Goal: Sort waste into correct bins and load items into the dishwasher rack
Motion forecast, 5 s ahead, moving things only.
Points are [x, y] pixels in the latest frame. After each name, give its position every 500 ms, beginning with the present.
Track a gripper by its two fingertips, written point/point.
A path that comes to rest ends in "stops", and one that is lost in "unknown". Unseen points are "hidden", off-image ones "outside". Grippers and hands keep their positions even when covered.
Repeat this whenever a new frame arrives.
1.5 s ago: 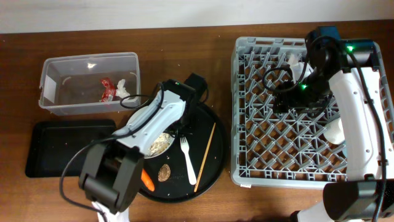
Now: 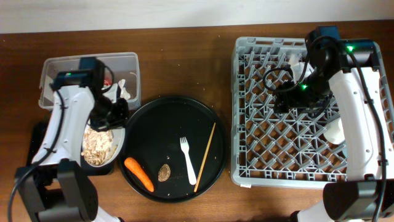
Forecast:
pale grey plate: [100, 141] [101, 134] [99, 131] [96, 128] [96, 130] [96, 125] [91, 126] [115, 125] [147, 124] [168, 125] [177, 127]
beige food scraps and rice: [97, 144] [95, 145] [91, 147] [87, 149] [89, 149] stops
robot's left gripper: [126, 126]/[126, 126] [118, 123]/[118, 123] [109, 120]/[109, 120] [103, 117]/[103, 117] [93, 119]/[93, 119] [96, 116]/[96, 116] [85, 118]/[85, 118] [91, 118]/[91, 118] [160, 123]/[160, 123] [193, 129]/[193, 129] [185, 134]/[195, 137]

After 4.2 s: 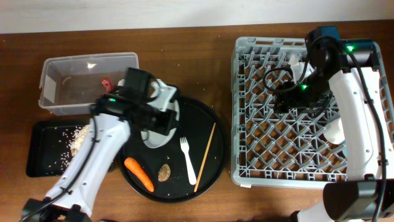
pale grey plate: [160, 123] [173, 126] [180, 128] [181, 128] [179, 131] [177, 134] [178, 131] hidden hidden hidden [303, 76]
robot's left gripper: [177, 124]/[177, 124] [192, 130]/[197, 132] [155, 126]/[168, 128] [91, 136]/[112, 128] stops
robot's right gripper: [275, 111]/[297, 111] [275, 111]/[298, 111] [267, 111]/[298, 111] [207, 122]/[232, 113] [197, 133]/[214, 129] [202, 129]/[202, 129] [210, 114]/[211, 114] [328, 57]/[329, 57] [341, 69]/[341, 69] [318, 83]/[318, 83] [272, 87]/[299, 88]

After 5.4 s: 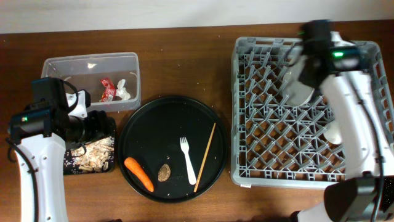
pale grey plate: [300, 81] [299, 79] [281, 80] stops
wooden chopstick: [205, 157] [205, 157] [205, 157] [205, 157] [205, 157] [205, 157] [209, 157] [227, 143] [236, 136] [238, 137] [240, 138]
robot's right gripper: [325, 81]/[328, 82] [313, 84]/[313, 85] [290, 87]/[293, 88] [286, 99]/[300, 99] [213, 132]/[227, 130] [204, 152]/[216, 152] [210, 152]/[211, 152] [211, 142]/[211, 142] [249, 129]/[249, 129] [242, 127]/[252, 127] [200, 132]/[210, 130]

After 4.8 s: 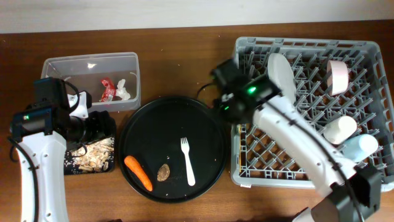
white plastic fork: [188, 162] [190, 161] [194, 161] [199, 160] [237, 139] [248, 127] [246, 123] stops
robot's left gripper: [92, 138]/[116, 129] [92, 138]/[116, 129] [92, 138]/[116, 129] [92, 138]/[116, 129] [92, 138]/[116, 129] [92, 138]/[116, 129] [92, 138]/[116, 129] [92, 138]/[116, 129] [124, 163]/[145, 154] [134, 175]/[154, 164] [132, 173]/[151, 163]
robot's right gripper: [221, 116]/[230, 116] [181, 150]/[192, 146] [180, 149]/[191, 146] [192, 149]/[196, 148] [248, 107]/[253, 107] [247, 115]/[256, 116] [245, 110]/[257, 111] [244, 107]/[269, 106] [236, 117]/[259, 113] [276, 113]/[301, 115] [276, 114]/[302, 116]

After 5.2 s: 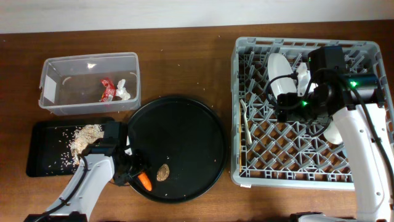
orange carrot: [139, 173] [139, 173] [125, 143] [66, 150] [66, 154] stops
brown nut shell: [163, 173] [163, 173] [163, 173] [163, 173] [163, 173] [163, 173] [163, 173] [162, 173] [161, 176] [144, 175] [105, 168]
robot's left gripper: [132, 177]/[151, 167] [138, 173]/[143, 169] [128, 140]/[134, 137] [62, 150]/[67, 144] [65, 157]/[69, 152] [62, 163]/[74, 148] [118, 134]/[138, 126] [149, 173]/[171, 172] [156, 172]/[166, 172] [151, 165]/[158, 164] [76, 142]/[80, 138]

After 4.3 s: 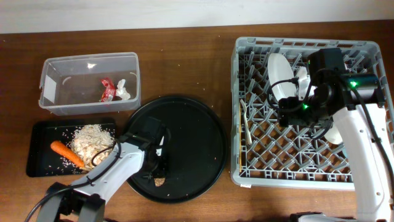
brown nut shell: [160, 178] [121, 170] [82, 163] [62, 166] [60, 169] stops
robot's left gripper: [157, 174]/[164, 174] [108, 138]/[114, 135] [62, 155]/[66, 150] [62, 166]/[73, 152] [136, 129]/[158, 129] [112, 141]/[137, 141] [95, 153]/[133, 154] [96, 157]/[133, 158] stops
robot's right gripper: [279, 120]/[305, 121] [279, 120]/[305, 121] [279, 120]/[305, 122] [279, 120]/[305, 121] [265, 106]/[297, 108] [271, 119]/[303, 118] [289, 153]/[326, 151] [289, 154]/[326, 153] [300, 154]/[339, 155] [286, 141]/[323, 136] [276, 131]/[310, 126]

